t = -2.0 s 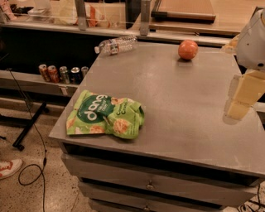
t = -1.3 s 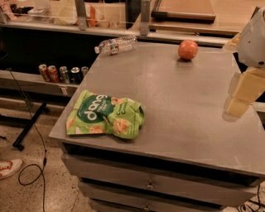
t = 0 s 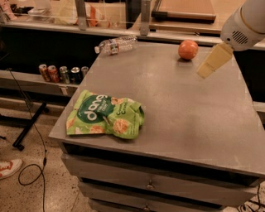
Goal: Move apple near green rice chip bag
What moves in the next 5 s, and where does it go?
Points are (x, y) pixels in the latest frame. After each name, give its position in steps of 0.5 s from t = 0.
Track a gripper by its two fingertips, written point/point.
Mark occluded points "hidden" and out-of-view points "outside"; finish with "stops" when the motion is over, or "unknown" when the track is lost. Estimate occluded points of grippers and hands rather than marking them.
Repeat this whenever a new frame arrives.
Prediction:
red apple: (188, 50) (188, 50) (188, 50) (188, 50) (188, 50) (188, 50) (188, 50) (188, 50) (188, 50) (186, 50) (181, 50)
robot gripper: (200, 77)/(222, 35) (194, 73)/(219, 35) (185, 65)/(214, 32) (179, 59)/(208, 30) (175, 56)/(202, 30) (173, 55)/(198, 31) (171, 55)/(195, 32) (169, 55)/(192, 33) (165, 55)/(188, 34) (168, 56)/(186, 37) (172, 55)/(181, 43)

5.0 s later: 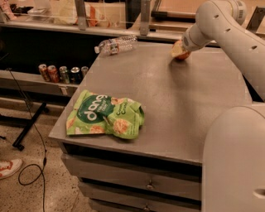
red apple: (181, 50) (183, 47) (182, 40) (177, 38) (170, 41) (164, 45) (164, 47) (160, 58) (155, 70) (150, 77) (143, 84)
robot gripper: (172, 55)/(181, 43) (174, 53)/(182, 40) (173, 47)/(180, 34) (169, 46)/(175, 32) (163, 53)/(168, 36) (159, 58)/(163, 39) (159, 60)/(162, 42) (159, 71)/(158, 51) (157, 82)/(152, 62) (153, 89)/(146, 69) (147, 96)/(139, 75)

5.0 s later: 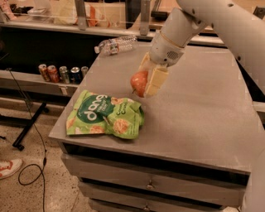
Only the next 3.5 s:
red apple: (143, 84) (137, 88) (131, 89) (129, 89) (126, 88) (126, 88) (130, 90) (126, 87)
robot gripper: (147, 96)/(139, 75) (142, 100)/(131, 78) (137, 102)/(126, 80) (134, 101)/(123, 80) (132, 100)/(121, 79) (132, 101)/(119, 75) (139, 105)/(118, 67) (139, 105)/(118, 67)

